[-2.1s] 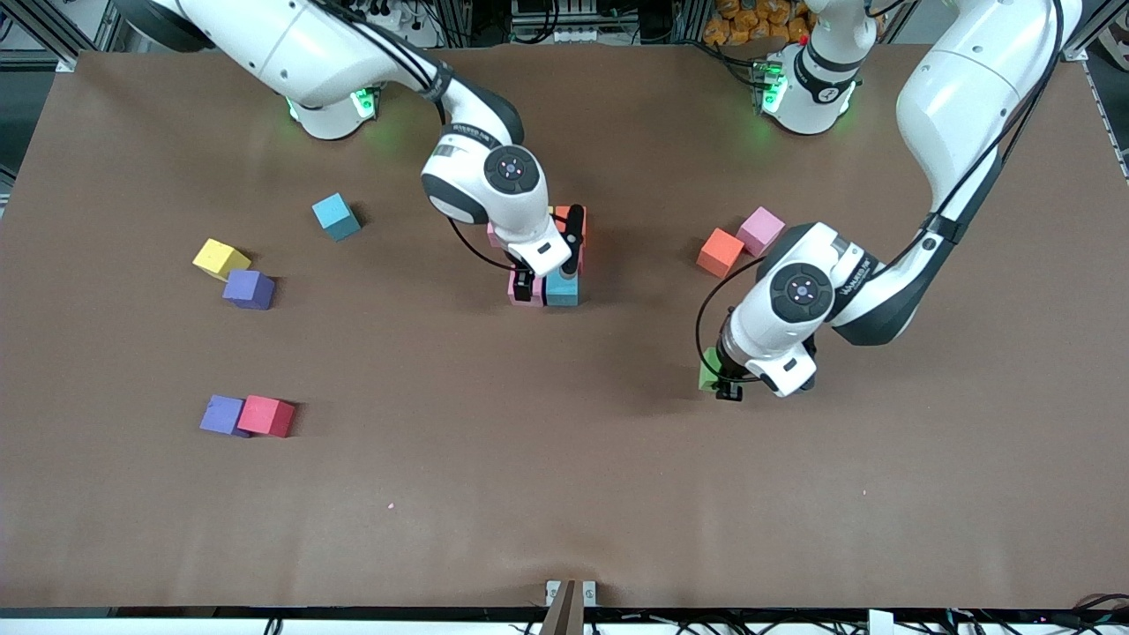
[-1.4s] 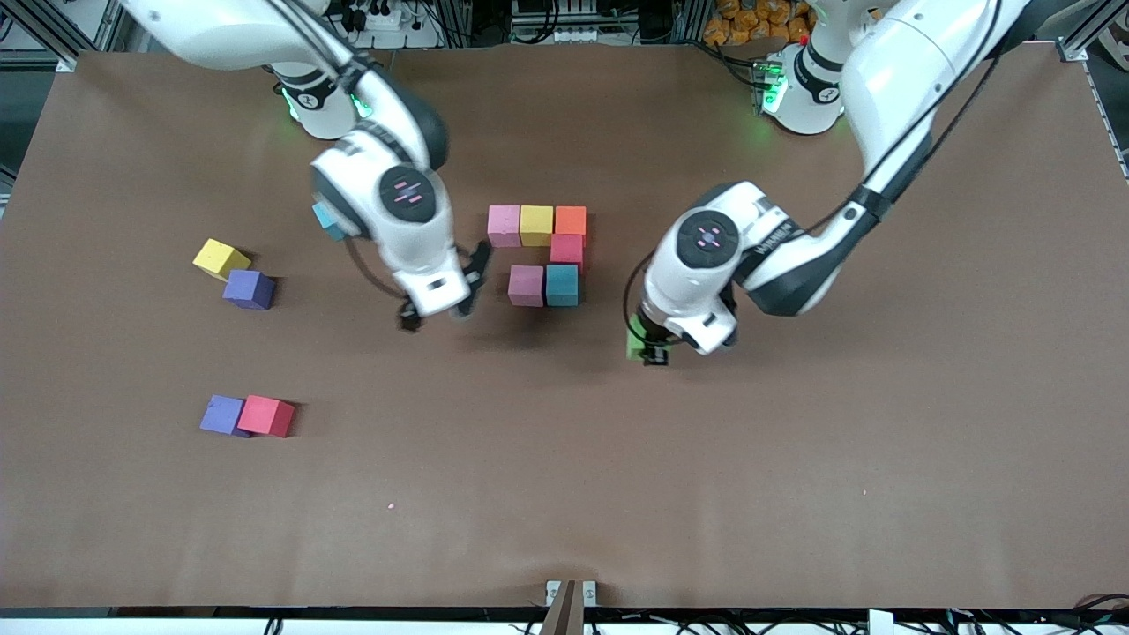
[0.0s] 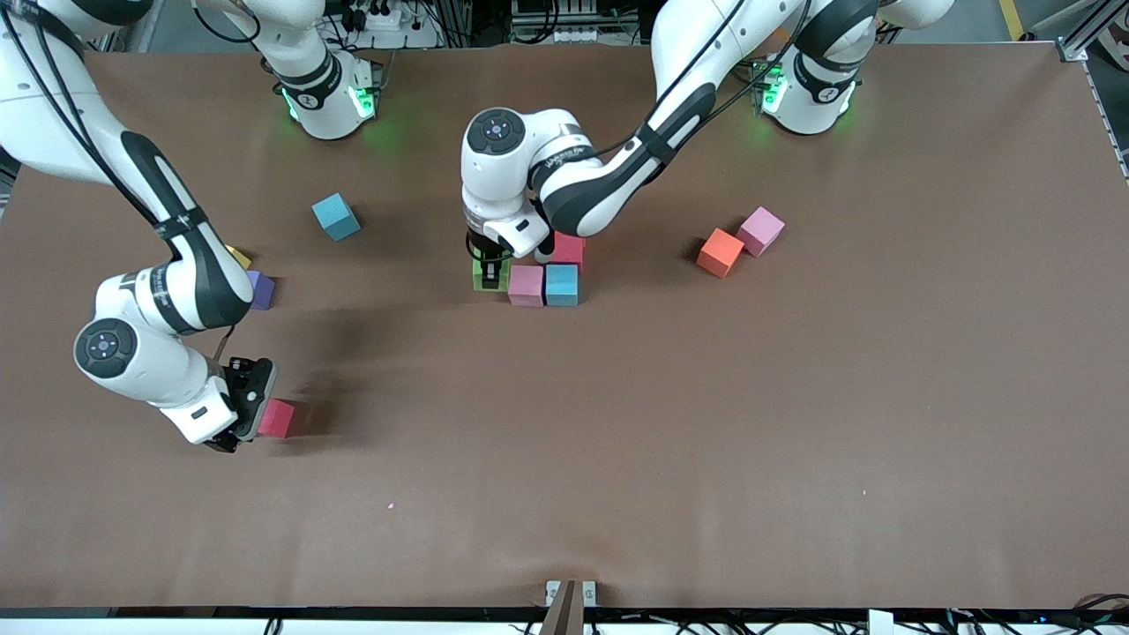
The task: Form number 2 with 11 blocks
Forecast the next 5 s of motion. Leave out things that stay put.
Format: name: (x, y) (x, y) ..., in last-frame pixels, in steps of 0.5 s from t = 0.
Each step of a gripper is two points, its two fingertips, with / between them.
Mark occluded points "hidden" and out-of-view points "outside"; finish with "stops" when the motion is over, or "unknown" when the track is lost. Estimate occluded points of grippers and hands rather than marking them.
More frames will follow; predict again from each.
red block: (272, 418) (272, 418) (272, 418) (272, 419) (302, 380) (334, 353) (345, 348) (352, 348) (376, 339) (424, 319) (482, 296)
robot's left gripper: (489, 284)/(489, 259) (485, 290)/(485, 266) (487, 290)/(487, 266) (493, 295)/(493, 271) (496, 296)/(496, 272) (496, 297)/(496, 274) (498, 300)/(498, 272) (493, 305)/(492, 265) (502, 296)/(501, 254) (585, 300)/(578, 256) (710, 356)/(692, 310)
robot's right gripper: (246, 438)/(263, 391) (252, 438)/(268, 392) (260, 435)/(273, 400) (259, 436)/(269, 406) (297, 385)/(312, 356) (325, 359)/(344, 334) (330, 358)/(350, 333) (331, 359)/(351, 334) (361, 345)/(385, 326) (414, 320)/(442, 308) (467, 292)/(496, 286)

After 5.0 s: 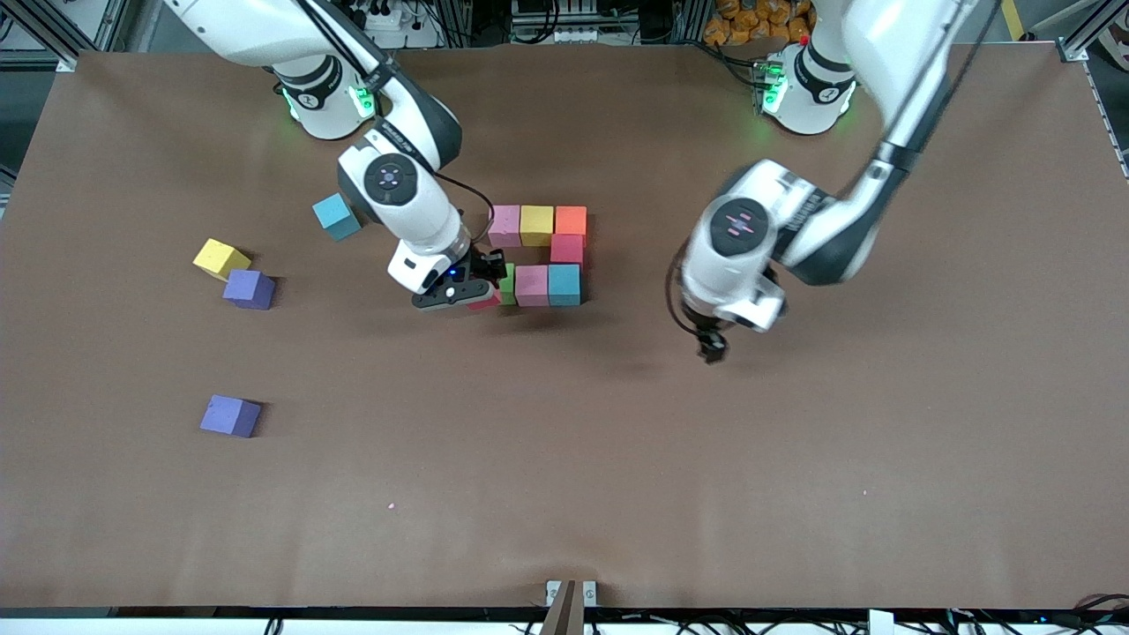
red block: (482, 295) (490, 316) stops
robot's left gripper: (703, 353)/(686, 307) (736, 371)/(732, 322) (748, 380)/(761, 333) (752, 383)/(780, 343) (768, 377)/(808, 345) (800, 363)/(854, 344) (829, 347)/(894, 340) (845, 325)/(913, 325) (848, 311)/(914, 311) (864, 309)/(929, 305) (897, 320)/(961, 310)
robot's right gripper: (466, 292)/(494, 286) (473, 314)/(502, 311) (479, 314)/(507, 313) (485, 309)/(513, 309) (485, 311)/(513, 311) (468, 323)/(513, 325) (399, 342)/(448, 338) (294, 385)/(340, 358) (237, 425)/(269, 383) (201, 449)/(229, 403) (217, 444)/(241, 399)

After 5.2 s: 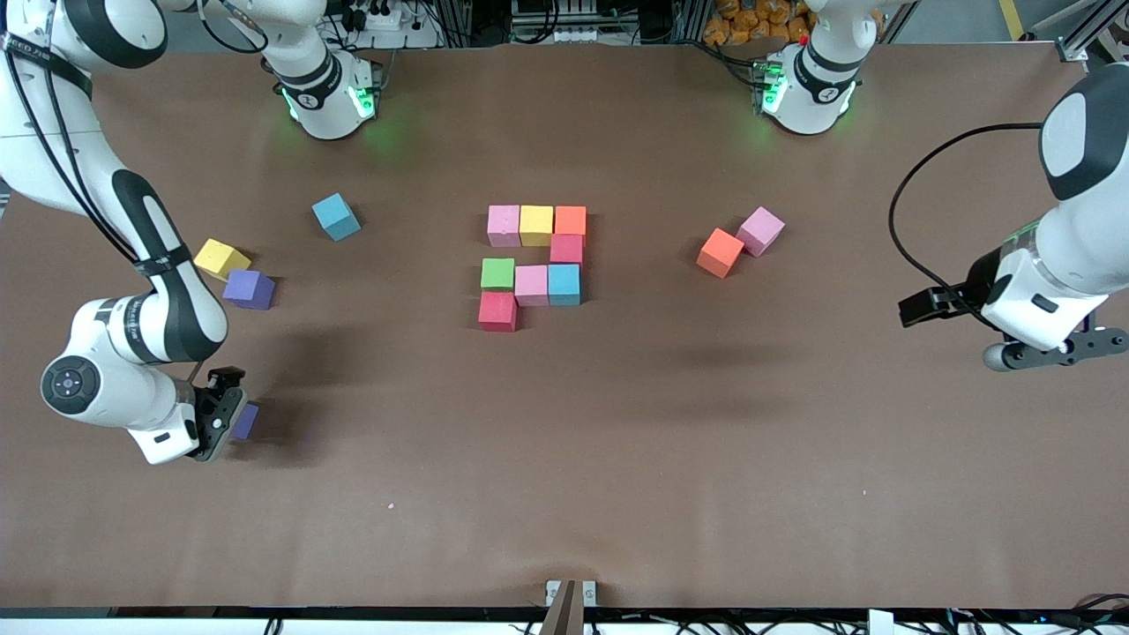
purple block: (233, 420) (252, 419) (272, 417) (293, 416) (398, 375) (473, 353) (495, 349) stops
robot's left gripper: (906, 321)/(970, 310) (922, 321)/(989, 308) (917, 320)/(984, 309) (902, 318)/(970, 309) (897, 321)/(964, 312) (899, 327)/(964, 317) (894, 328)/(959, 319) (844, 322)/(906, 317) (770, 290)/(825, 286) (716, 279)/(763, 259) (706, 287)/(740, 252)
robot's right gripper: (218, 441)/(241, 397) (214, 434)/(237, 390) (228, 432)/(242, 403) (277, 424)/(297, 396) (381, 380)/(408, 361) (464, 355)/(495, 346) (475, 352)/(505, 346) (482, 348)/(511, 343) stops

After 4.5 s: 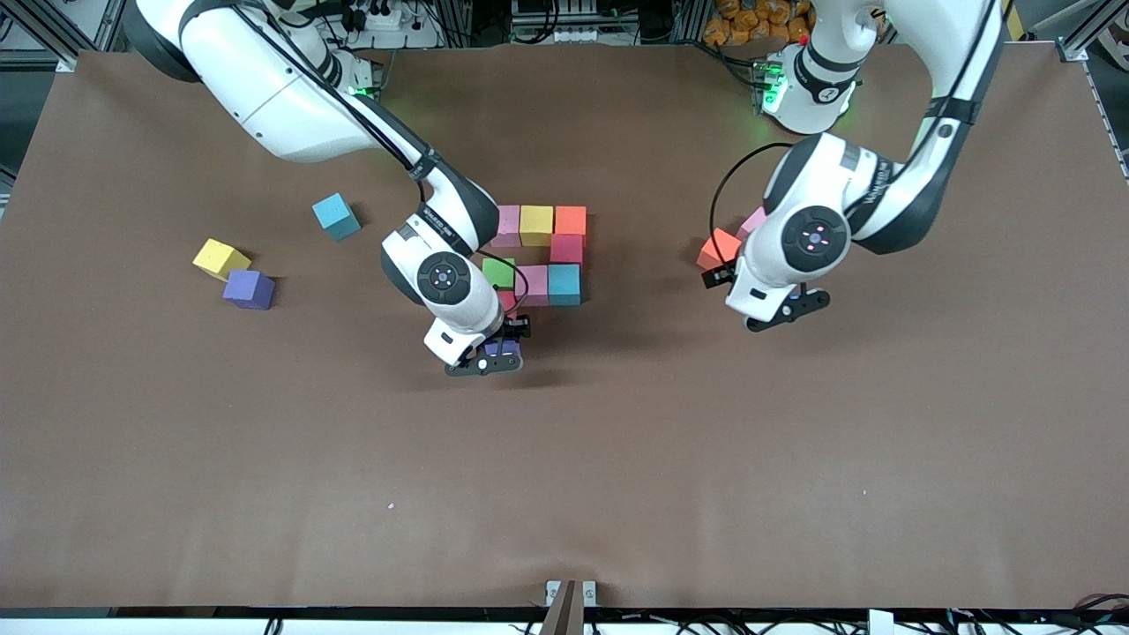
orange block: (720, 252) (720, 252) (720, 253) (720, 256) (720, 256) (721, 257) (719, 277) (688, 310) (658, 328) (636, 342) (598, 341)
robot's left gripper: (718, 278)/(766, 260) (706, 287)/(740, 253) (706, 279)/(732, 242) (706, 271)/(729, 234) (708, 269)/(730, 232) (709, 269)/(727, 238) (714, 294)/(724, 269) (688, 330)/(693, 301) (648, 349)/(650, 318) (644, 361)/(643, 330) (588, 352)/(585, 322)
robot's right gripper: (486, 342)/(515, 338) (480, 344)/(514, 340) (459, 349)/(506, 346) (384, 348)/(436, 341) (260, 325)/(317, 314) (203, 306)/(257, 288) (209, 305)/(254, 280) (236, 311)/(266, 277) (240, 308)/(260, 268) (234, 316)/(247, 274) (240, 318)/(251, 277)

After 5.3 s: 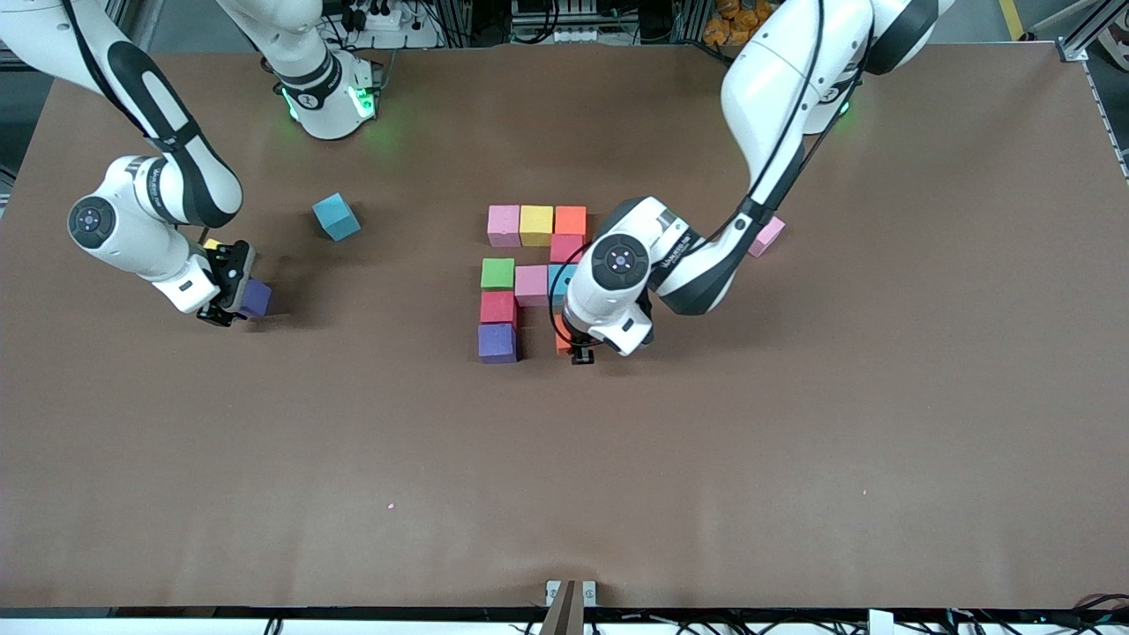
orange block: (573, 335) (566, 339) (566, 339) (566, 341) (560, 344) (550, 345) (540, 344) stops
robot's left gripper: (572, 352)/(569, 324) (566, 356)/(563, 327) (565, 357)/(562, 328) (565, 359)/(562, 330) (562, 363)/(558, 334) (544, 364)/(540, 337) (537, 363)/(534, 336) (533, 363)/(531, 336) (532, 365)/(530, 337) (534, 370)/(530, 327) (540, 363)/(536, 318)
robot's right gripper: (241, 316)/(252, 279) (242, 312)/(249, 291) (244, 327)/(251, 309) (256, 335)/(264, 316) (241, 331)/(257, 287) (230, 333)/(242, 289) (244, 338)/(255, 296) (245, 337)/(256, 295) (243, 332)/(256, 290) (244, 334)/(256, 293) (252, 340)/(263, 299)

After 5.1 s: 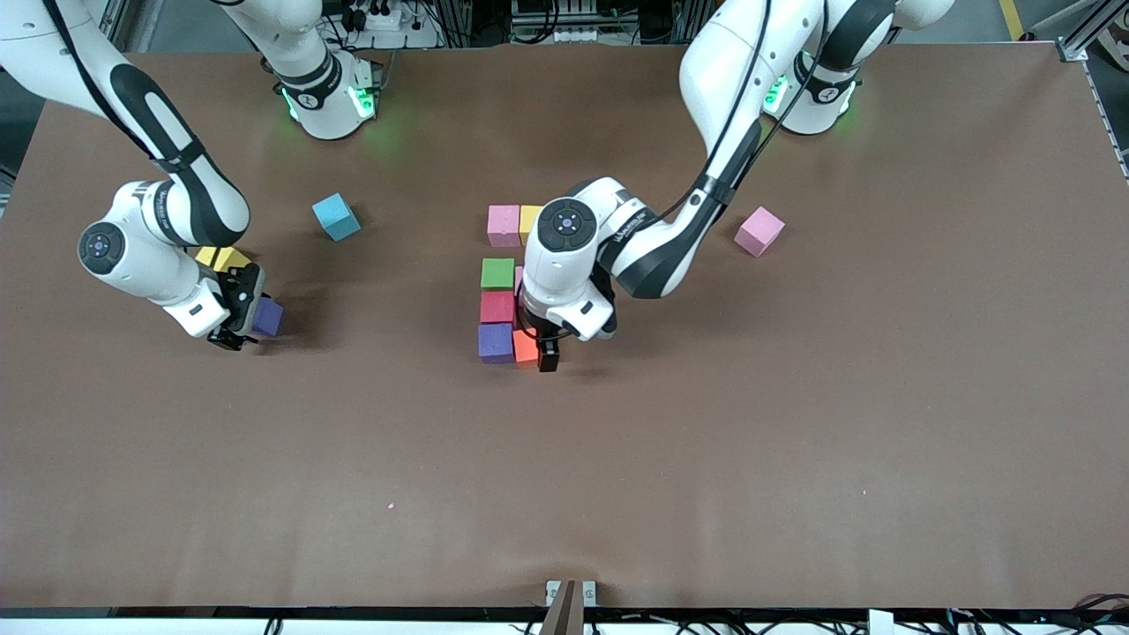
purple block: (259, 316) (272, 326) (293, 340) (408, 325) (520, 320) (547, 327) (558, 336) (568, 344) stops
robot's left gripper: (543, 364)/(538, 318) (576, 365)/(571, 316) (641, 382)/(635, 331) (726, 418)/(724, 364) (782, 431)/(784, 377) (803, 436)/(806, 382) stops
robot's right gripper: (252, 340)/(264, 299) (251, 337)/(259, 311) (280, 355)/(289, 326) (403, 349)/(408, 318) (525, 332)/(527, 302) (572, 342)/(573, 313) (575, 355)/(576, 326) (572, 357)/(574, 329) (573, 360)/(575, 333) (576, 366)/(578, 329) (576, 365)/(578, 323)

